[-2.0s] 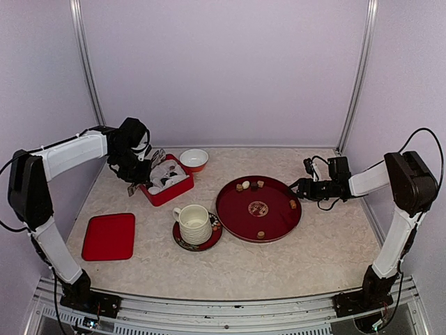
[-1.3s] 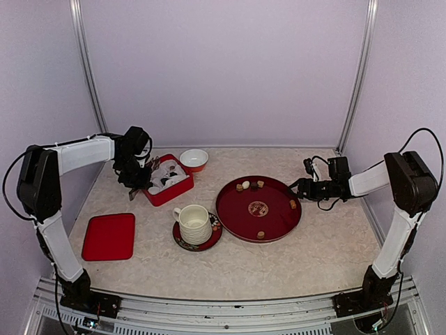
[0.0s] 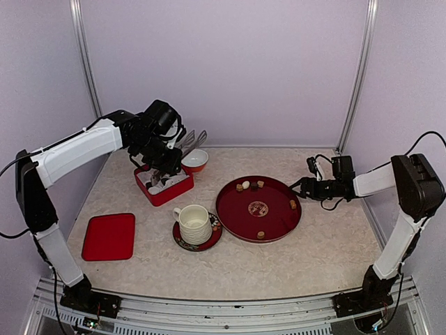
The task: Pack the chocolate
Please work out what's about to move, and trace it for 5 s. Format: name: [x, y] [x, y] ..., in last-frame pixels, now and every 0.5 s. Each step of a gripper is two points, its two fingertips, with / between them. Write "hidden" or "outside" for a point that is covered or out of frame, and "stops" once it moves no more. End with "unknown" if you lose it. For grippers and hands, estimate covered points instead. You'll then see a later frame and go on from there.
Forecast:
metal tongs: [179, 156] [206, 180] [217, 192] [218, 193] [219, 193] [218, 193] [218, 187] [219, 183] [221, 190] [222, 197] [223, 197]
robot's left gripper: [170, 167]/[179, 170] [204, 194]/[213, 199] [208, 202]/[216, 206] [209, 204]/[216, 207] [210, 204]/[217, 208] [211, 203]/[217, 207] [211, 200]/[216, 203] [204, 189]/[211, 192] [216, 203]/[226, 205] [216, 210]/[226, 212] [219, 208]/[227, 209]

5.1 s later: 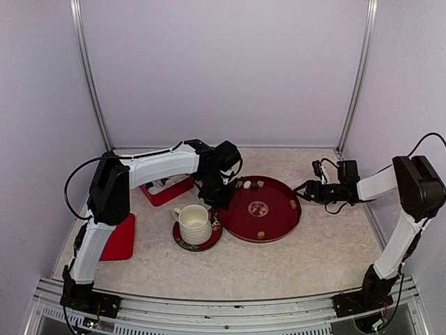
metal tongs: [223, 197] [217, 191] [193, 173] [157, 172] [136, 179] [135, 180] [134, 172] [134, 155] [127, 157] [182, 149] [245, 184]
light brown chocolate: [240, 184] [234, 177] [209, 157] [169, 156] hidden [146, 177] [146, 177] [146, 177] [146, 177] [146, 177] hidden
robot's left gripper: [220, 208]/[227, 209] [222, 207]/[227, 208] [211, 182]/[215, 182] [148, 182]/[151, 181] [134, 190]/[138, 190] [130, 191]/[136, 191] [129, 187]/[137, 187] [133, 162]/[139, 161] [120, 166]/[125, 165] [171, 162]/[176, 162] [243, 198]/[249, 200]

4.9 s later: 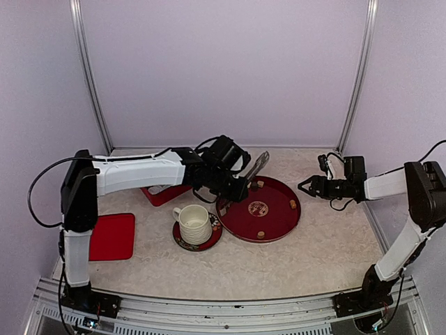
metal tongs: [245, 181] [250, 204] [253, 215] [254, 217] [254, 217] [255, 216] [267, 207] [292, 192] [299, 189] [305, 186] [305, 186]
round dark red tray: [259, 209] [259, 209] [259, 209] [259, 209] [259, 209] [260, 208] [273, 201] [299, 190] [305, 188] [311, 186] [311, 186]
robot's left gripper: [240, 193]/[247, 195] [244, 225]/[255, 230] [241, 221]/[257, 229] [240, 201]/[266, 213] [224, 182]/[252, 191] [199, 171]/[227, 175] [177, 171]/[203, 171] [150, 171]/[174, 166] [115, 182]/[138, 172] [126, 186]/[141, 177] [133, 185]/[142, 179]
robot's right gripper: [299, 186]/[310, 189] [301, 186]/[312, 189] [301, 187]/[311, 190] [292, 184]/[303, 186] [284, 185]/[295, 184] [282, 186]/[294, 184] [300, 183]/[312, 181] [331, 178]/[344, 179] [340, 176]/[354, 178] [336, 155]/[349, 157] [320, 153]/[334, 154]

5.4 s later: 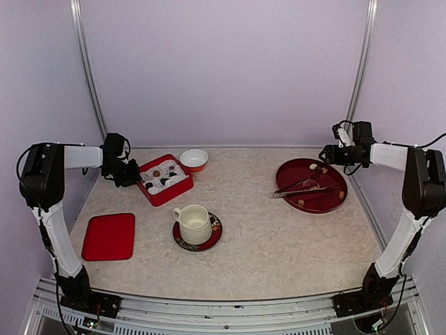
light brown chocolate: [146, 177] [143, 181] [148, 184] [160, 189] [178, 197] [196, 206] [203, 199] [203, 193] stops
red box with paper cups: [164, 180] [162, 185] [165, 189] [177, 196] [195, 205] [215, 217] [223, 208] [224, 202] stops
cream mug: [194, 224] [194, 224] [194, 224] [195, 230] [197, 243] [199, 257] stops
floral saucer: [197, 231] [197, 231] [197, 231] [198, 237] [200, 250] [201, 264] stops
robot's left gripper: [136, 182]/[141, 179] [136, 181]/[137, 181] [139, 182]/[140, 182] [154, 186]/[154, 186] [172, 196]/[172, 196] [191, 205]/[193, 205] [201, 198]/[202, 198] [181, 183]/[198, 178] [141, 206]/[157, 202] [132, 234]/[144, 231] [137, 233]/[137, 233]
robot's right gripper: [319, 156]/[332, 157] [319, 157]/[332, 158] [318, 157]/[332, 158] [318, 157]/[332, 158] [319, 156]/[332, 157] [318, 157]/[331, 158] [312, 158]/[326, 158] [308, 159]/[321, 159] stops

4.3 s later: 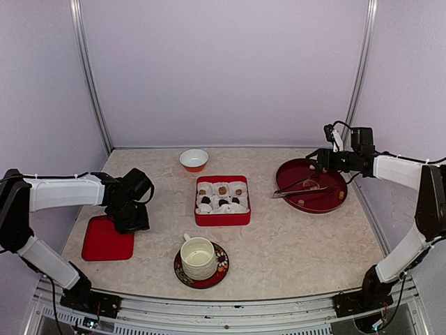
square red lid: [109, 237] [109, 237] [114, 239] [139, 224] [199, 196] [252, 170] [267, 159] [259, 144] [236, 146] [226, 172] [220, 182]
robot's left gripper: [132, 231]/[146, 228] [135, 234]/[136, 234] [140, 230]/[140, 230] [147, 191]/[148, 191] [186, 142]/[186, 142] [237, 173]/[237, 173] [246, 163]/[246, 163] [221, 142]/[219, 152] [172, 152]/[188, 150] [179, 187]/[191, 182] [184, 197]/[195, 191]
robot's right gripper: [306, 159]/[318, 159] [306, 158]/[318, 158] [306, 158]/[318, 158] [304, 154]/[315, 155] [295, 148]/[301, 144] [290, 168]/[285, 152] [287, 173]/[277, 159] [284, 162]/[281, 159] [257, 158]/[257, 159] [244, 178]/[244, 179] [236, 186]/[237, 187]

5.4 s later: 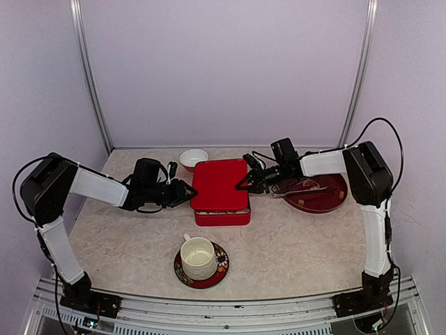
square red lid: [220, 185] [222, 190] [223, 191] [223, 192] [223, 193] [223, 194] [223, 194] [224, 194] [222, 195] stops
robot's left gripper: [190, 196]/[196, 193] [194, 198]/[198, 196] [193, 201]/[198, 198] [190, 203]/[198, 198] [191, 199]/[199, 195] [194, 205]/[200, 203] [190, 207]/[199, 204] [193, 197]/[204, 195] [192, 202]/[204, 200] [193, 201]/[200, 199] [191, 203]/[196, 202]
robot's right gripper: [236, 189]/[237, 190] [237, 188]/[241, 194] [243, 187]/[249, 192] [247, 193]/[252, 195] [246, 194]/[249, 195] [245, 196]/[250, 198] [247, 200]/[251, 202] [251, 199]/[255, 201] [249, 203]/[251, 204] [248, 205]/[250, 206] [245, 206]/[250, 207]

